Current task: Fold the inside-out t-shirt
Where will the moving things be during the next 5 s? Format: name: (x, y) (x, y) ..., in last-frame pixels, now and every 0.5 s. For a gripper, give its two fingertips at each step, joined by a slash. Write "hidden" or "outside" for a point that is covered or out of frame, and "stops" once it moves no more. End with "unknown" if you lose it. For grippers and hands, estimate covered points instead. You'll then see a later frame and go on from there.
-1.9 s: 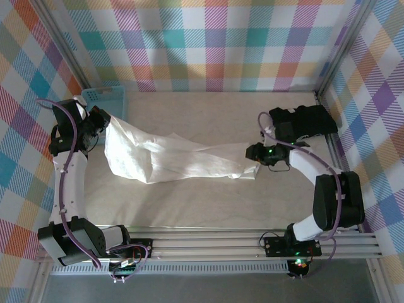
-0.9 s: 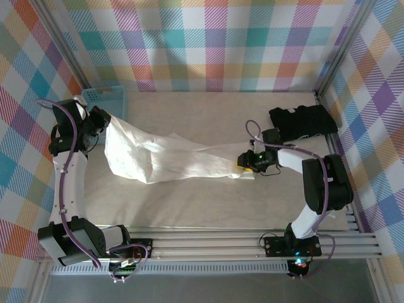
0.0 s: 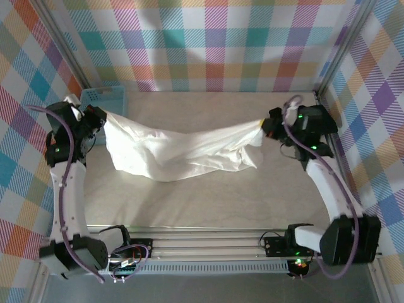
white t-shirt: (177, 150) (188, 142) (192, 130) (185, 114) (187, 129) (189, 144) (190, 151) (191, 158) (192, 163) (190, 162) (189, 161)
robot's left gripper: (102, 111)/(102, 111) (37, 68)/(37, 68) (87, 74)/(87, 74) (33, 64)/(33, 64) outside (97, 48)/(97, 48) (129, 85)/(141, 80) (208, 141)/(219, 148) (252, 204)/(253, 219) (245, 195)/(245, 195) (234, 179)/(234, 179)
robot's right gripper: (261, 122)/(261, 122) (317, 77)/(317, 77) (288, 75)/(288, 75) (314, 78)/(314, 78) (343, 80)/(343, 80) (288, 62)/(288, 62) (257, 95)/(264, 96) (259, 170)/(269, 171) (268, 183)/(272, 184) (252, 156)/(254, 157) (245, 170)/(255, 173)

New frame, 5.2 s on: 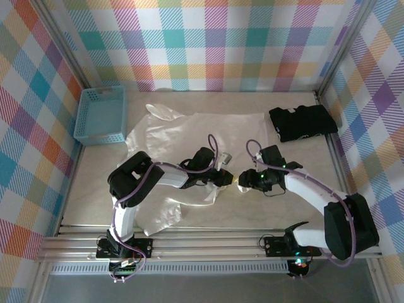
robot's left gripper: (234, 179)/(234, 179) (233, 179)/(233, 179) (231, 173)/(231, 173) (231, 173)/(231, 173) (230, 173)/(230, 173) (231, 171)/(231, 171) (231, 171)/(231, 171) (230, 171)/(230, 171) (226, 171)/(226, 171) (221, 173)/(227, 174) (223, 178)/(224, 178)
robot's right gripper: (240, 183)/(249, 185) (245, 178)/(250, 180) (248, 173)/(256, 175) (238, 181)/(247, 184) (243, 181)/(245, 183) (250, 174)/(250, 174) (236, 160)/(236, 160) (247, 154)/(248, 154) (250, 163)/(258, 162) (240, 162)/(251, 160) (250, 154)/(256, 152)

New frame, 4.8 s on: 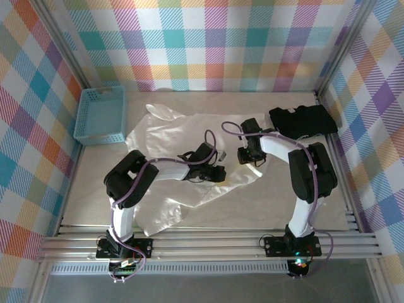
white t-shirt: (189, 160) (189, 160) (189, 160) (189, 160) (189, 160) (189, 160) (189, 160) (189, 160) (189, 160) (190, 159) (195, 152)
robot's left gripper: (224, 178)/(224, 178) (222, 179)/(222, 179) (222, 179)/(222, 179) (222, 179)/(222, 179) (222, 179)/(222, 179) (222, 179)/(222, 179) (222, 179)/(222, 179) (222, 179)/(222, 179) (209, 163)/(215, 164) (172, 175)/(181, 174) (170, 176)/(180, 174)
robot's right gripper: (243, 160)/(251, 158) (258, 152)/(263, 151) (243, 169)/(254, 164) (257, 158)/(263, 155) (247, 158)/(254, 155) (237, 155)/(245, 153) (240, 156)/(243, 155) (247, 153)/(247, 153) (250, 149)/(250, 149) (256, 147)/(256, 147) (270, 139)/(270, 139)

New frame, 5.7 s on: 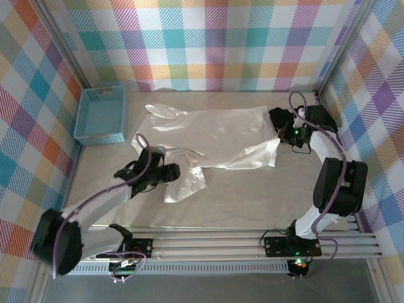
white t-shirt: (201, 143) (201, 143) (201, 142) (201, 131) (197, 119) (193, 108) (182, 125) (171, 154) (182, 158) (190, 161) (190, 161)
robot's left gripper: (165, 172)/(177, 171) (164, 197)/(173, 196) (167, 189)/(167, 189) (111, 130)/(111, 130) (58, 79)/(58, 79) (117, 61)/(117, 60) (24, 90)/(25, 90) (56, 53)/(57, 53) (138, 61)/(144, 61) (145, 103)/(159, 101) (148, 150)/(161, 146)
robot's right gripper: (279, 135)/(279, 135) (276, 136)/(276, 136) (276, 135)/(276, 135) (291, 114)/(291, 114) (330, 94)/(330, 94) (301, 76)/(301, 76) (332, 89)/(332, 89) (331, 74)/(331, 74) (273, 71)/(277, 72) (255, 135)/(267, 137) (263, 192)/(276, 197)

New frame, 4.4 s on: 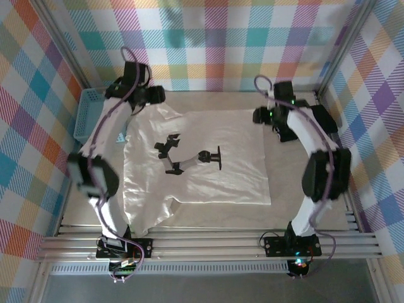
white t-shirt: (190, 161) (190, 161) (190, 161) (191, 155) (199, 146) (199, 146) (199, 146) (199, 144) (199, 132) (192, 134) (204, 147)
robot's left gripper: (147, 96)/(160, 94) (149, 146)/(162, 143) (145, 154)/(158, 151) (146, 181)/(160, 177) (166, 169)/(179, 164) (163, 198)/(177, 197) (160, 218)/(171, 219) (165, 211)/(165, 212) (138, 148)/(138, 148) (62, 98)/(62, 98) (114, 64)/(114, 64)
robot's right gripper: (257, 118)/(268, 120) (263, 192)/(276, 196) (264, 200)/(271, 204) (265, 165)/(265, 165) (282, 146)/(282, 146) (279, 149)/(279, 149) (279, 148)/(279, 148) (279, 148)/(279, 148) (284, 123)/(284, 123) (318, 90)/(318, 90) (302, 78)/(302, 78)

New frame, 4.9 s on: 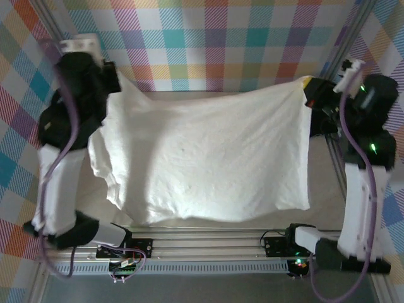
white t-shirt: (203, 154) (205, 119) (204, 141) (204, 162) (215, 155) (204, 157) (204, 157) (213, 156) (219, 155) stops
robot's left gripper: (96, 61)/(97, 61) (113, 57)/(113, 57) (48, 80)/(48, 80) (38, 52)/(38, 51) (133, 68)/(136, 68) (152, 101)/(164, 100) (139, 143)/(152, 138) (135, 172)/(150, 165) (139, 175)/(154, 168) (159, 150)/(173, 145) (154, 133)/(168, 128)
robot's right gripper: (309, 80)/(309, 80) (296, 74)/(296, 74) (323, 78)/(323, 78) (336, 74)/(336, 74) (279, 77)/(281, 78) (254, 106)/(263, 108) (219, 139)/(227, 140) (244, 146)/(251, 148) (241, 143)/(250, 145) (229, 154)/(238, 156) (227, 155)/(235, 156)

